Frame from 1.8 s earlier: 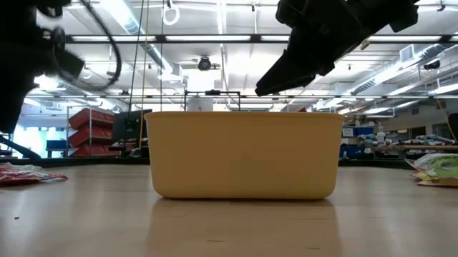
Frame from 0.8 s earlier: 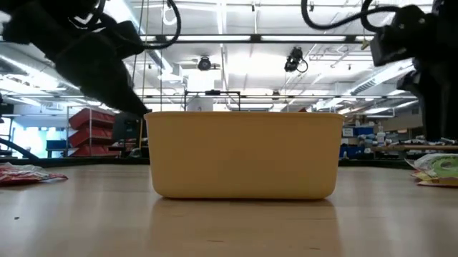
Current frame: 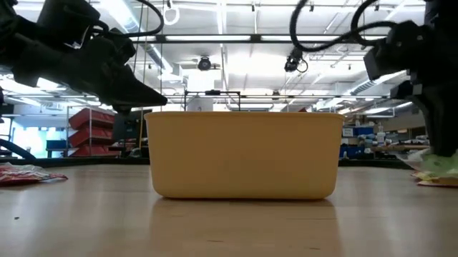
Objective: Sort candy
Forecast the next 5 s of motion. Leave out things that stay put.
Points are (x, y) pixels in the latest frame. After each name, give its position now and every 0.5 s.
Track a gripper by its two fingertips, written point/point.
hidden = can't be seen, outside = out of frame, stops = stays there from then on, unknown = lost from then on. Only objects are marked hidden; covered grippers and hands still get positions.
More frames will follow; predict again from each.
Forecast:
green candy packet: (434, 162) (292, 101) hidden hidden hidden hidden hidden hidden hidden hidden hidden
green candy packet: hidden hidden hidden hidden hidden hidden hidden hidden (412, 134) (271, 101) hidden
robot's left gripper: (166, 101)/(166, 101) (173, 89)/(173, 89) (179, 89)/(179, 89) (179, 94)/(179, 94) (179, 95)/(179, 95) (179, 95)/(179, 95) (176, 104)/(176, 104) stops
robot's right gripper: (449, 157)/(447, 157) (297, 97)/(297, 97) (250, 112)/(250, 112) (246, 136)/(247, 136) (254, 123)/(256, 123) (336, 127)/(336, 127) outside outside (455, 143)/(451, 143) (253, 90)/(253, 90) (250, 134)/(250, 134)

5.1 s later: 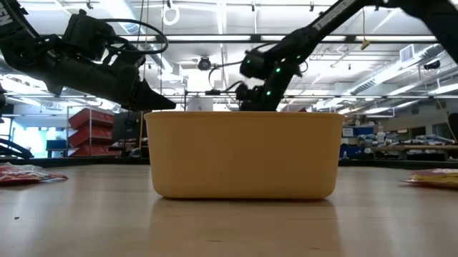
yellow plastic tub: (244, 155) (244, 155) (244, 155) (244, 155) (247, 155) (255, 155) (258, 155) stops
yellow candy packet: (441, 178) (441, 178) (441, 178) (441, 178) (441, 178) (441, 178) (441, 178) (441, 178) (441, 179) (443, 178) (400, 139)
robot's left gripper: (176, 106)/(176, 106) (174, 112)/(174, 112) (174, 112)/(174, 112) (174, 112)/(174, 112) (173, 113)/(173, 113) (173, 113)/(173, 113) (173, 113)/(173, 113) (172, 116)/(172, 116) stops
robot's right gripper: (248, 140)/(248, 140) (242, 141)/(246, 140) (247, 112)/(247, 112) (248, 118)/(248, 118) (264, 134)/(264, 134) (244, 137)/(244, 138) (257, 134)/(256, 135) (354, 88)/(348, 98) (444, 160)/(432, 160) (449, 186)/(441, 184) (423, 151)/(423, 150)

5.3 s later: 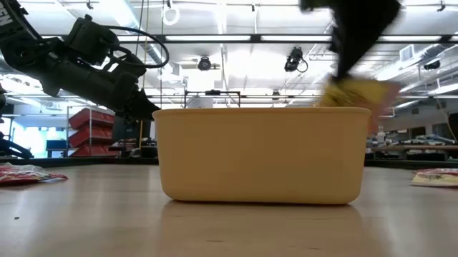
yellow candy packet: (356, 102) (300, 79) (244, 56) (253, 92) (272, 126) (272, 128) hidden hidden hidden hidden hidden
yellow candy packet: (442, 179) (442, 179) (442, 179) (442, 179) (442, 179) (442, 179) (442, 179) (442, 179) (442, 179) (442, 180) (433, 178)
robot's right gripper: (338, 85)/(338, 85) outside (230, 22)/(230, 22) (215, 62)/(215, 63) (242, 101)/(250, 129) (255, 79)/(254, 91) (236, 119)/(236, 119) (231, 143)/(231, 143) (291, 75)/(284, 90) (427, 142)/(417, 143) (427, 186)/(423, 183)

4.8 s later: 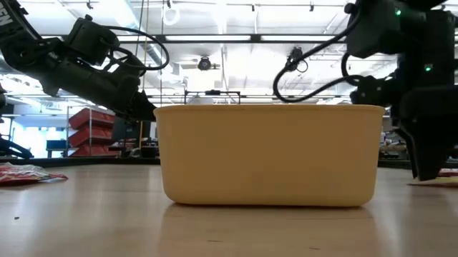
yellow candy packet: (442, 181) (420, 174) (308, 49) (290, 82) (279, 102) hidden hidden hidden hidden hidden hidden
red candy packet: (440, 175) (440, 175) (440, 175) (440, 175) (440, 175) (440, 175) (440, 175) (439, 175) (413, 162) (325, 128) (245, 104)
robot's right gripper: (429, 185)/(423, 181) (397, 166)/(397, 166) (291, 46)/(291, 46) (282, 98)/(282, 98) (277, 91)/(278, 94) (310, 86)/(312, 103) (418, 139)/(418, 138) (437, 180)/(432, 174) (419, 180)/(418, 179) (302, 112)/(302, 112) (220, 113)/(220, 113)

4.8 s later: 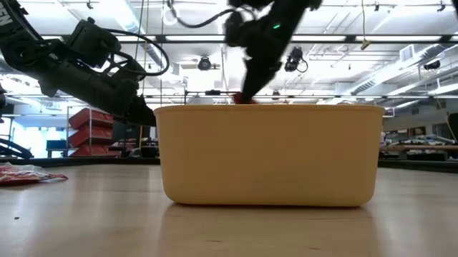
robot's right gripper: (243, 103)/(243, 103) (210, 135)/(210, 135) (212, 134)/(214, 132) (228, 139)/(228, 139) (234, 123)/(234, 123) (373, 120)/(373, 120) outside outside outside outside outside

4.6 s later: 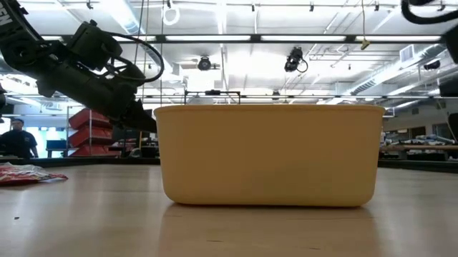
robot's left gripper: (164, 132)/(164, 132) (164, 132)/(164, 132) (165, 129)/(165, 129) (167, 126)/(167, 126) (167, 127)/(167, 127) (167, 127)/(167, 127) (174, 111)/(174, 111) (180, 93)/(180, 93) (179, 116)/(179, 116) (140, 131)/(140, 131) (35, 116)/(35, 115)
robot's right gripper: outside outside (453, 152)/(453, 152) (281, 94)/(281, 94) (258, 144)/(258, 144) (256, 126)/(255, 123) (240, 132)/(240, 132) (239, 136)/(239, 136) (234, 117)/(234, 117) (237, 88)/(238, 88) (239, 92)/(240, 93)

